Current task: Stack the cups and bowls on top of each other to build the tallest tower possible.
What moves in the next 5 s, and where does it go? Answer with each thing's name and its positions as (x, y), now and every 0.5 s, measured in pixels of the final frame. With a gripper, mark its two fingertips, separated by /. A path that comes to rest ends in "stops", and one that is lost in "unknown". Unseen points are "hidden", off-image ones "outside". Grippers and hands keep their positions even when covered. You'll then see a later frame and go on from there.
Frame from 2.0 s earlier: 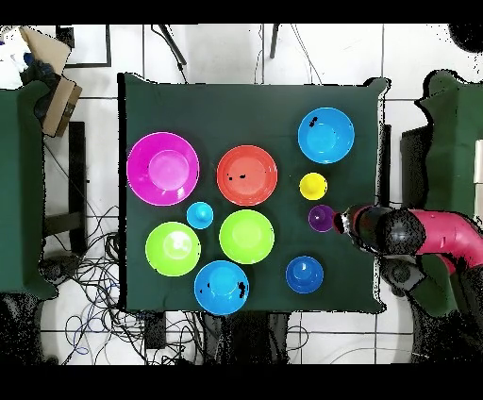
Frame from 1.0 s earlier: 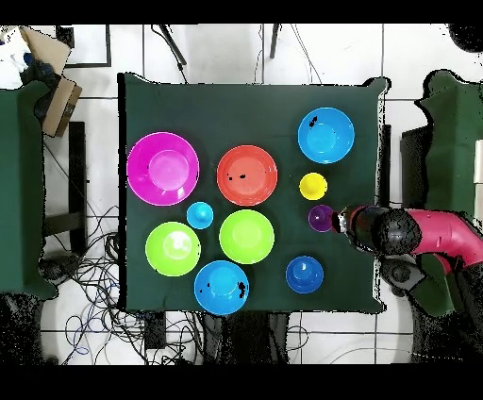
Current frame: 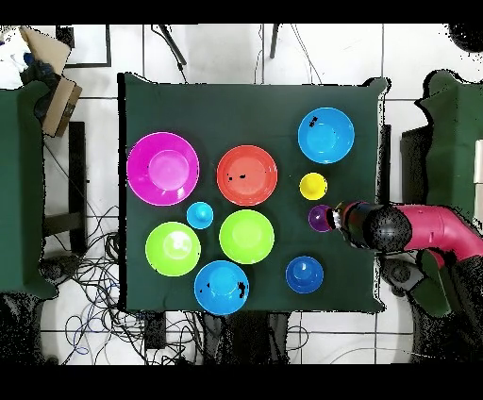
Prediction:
gripper: (330, 209)/(345, 206) (332, 209)/(346, 206) (332, 210)/(346, 207) (332, 212)/(346, 209) (329, 212)/(343, 209) (317, 213)/(331, 209) (319, 215)/(332, 210) (320, 215)/(333, 211) stops

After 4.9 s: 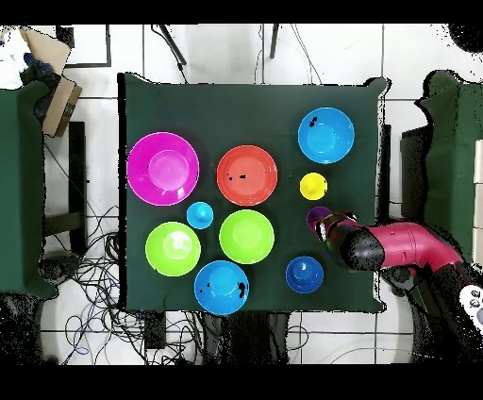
gripper: (322, 218)/(336, 214) (323, 219)/(337, 215) (324, 222)/(338, 217) (326, 224)/(340, 220) (327, 224)/(340, 220) (327, 225)/(341, 221) (325, 223)/(339, 219) (324, 222)/(338, 217) (327, 226)/(341, 222) (328, 228)/(341, 224) (333, 226)/(333, 226)

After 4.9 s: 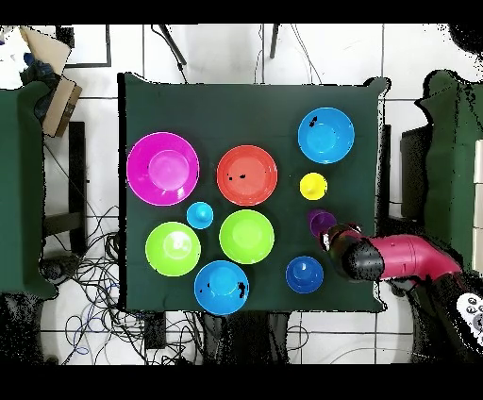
purple cup: (322, 224) (318, 229) (318, 229) (318, 229) (318, 228) (318, 227) (318, 227) (316, 226) (314, 226) (311, 225) (308, 225)
gripper: (328, 228)/(339, 225) (332, 226)/(332, 226) (332, 227)/(332, 227) (332, 227)/(332, 227) (331, 227)/(331, 227) (332, 225)/(332, 225) (331, 226)/(331, 226) (330, 225)/(330, 225) (328, 225)/(328, 225) (325, 224)/(325, 224) (322, 223)/(322, 223)

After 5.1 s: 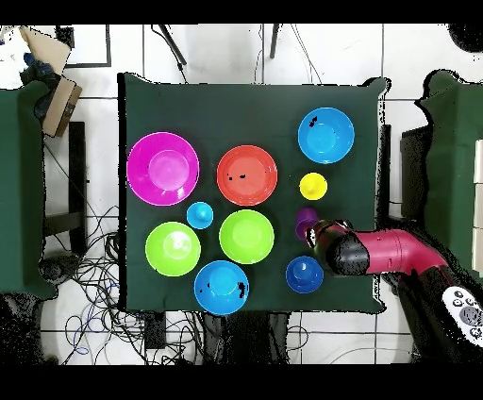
purple cup: (307, 225) (306, 224) (305, 223) (303, 222) (302, 220) (302, 219) (303, 217) (303, 215) (299, 212) (296, 209) (297, 206)
gripper: (321, 223)/(321, 223) (319, 223)/(319, 223) (319, 222)/(319, 222) (316, 220)/(316, 220) (315, 219)/(315, 219) (316, 218)/(316, 218) (317, 216)/(317, 216) (317, 214)/(317, 214) (312, 211)/(312, 211) (310, 207)/(310, 207) (312, 204)/(312, 204)

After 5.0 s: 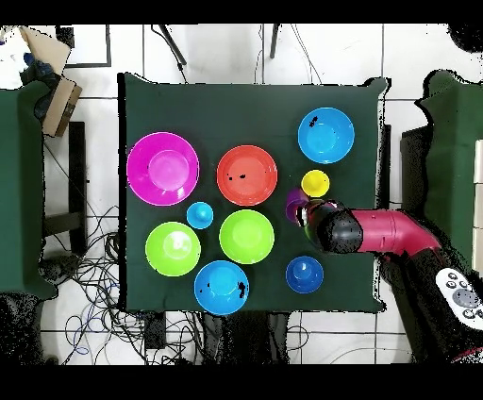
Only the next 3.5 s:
gripper: (312, 204)/(312, 204) (312, 204)/(312, 204) (305, 206)/(319, 203) (305, 206)/(319, 203) (305, 205)/(319, 202) (309, 200)/(324, 197) (309, 194)/(324, 191) (308, 196)/(323, 192)

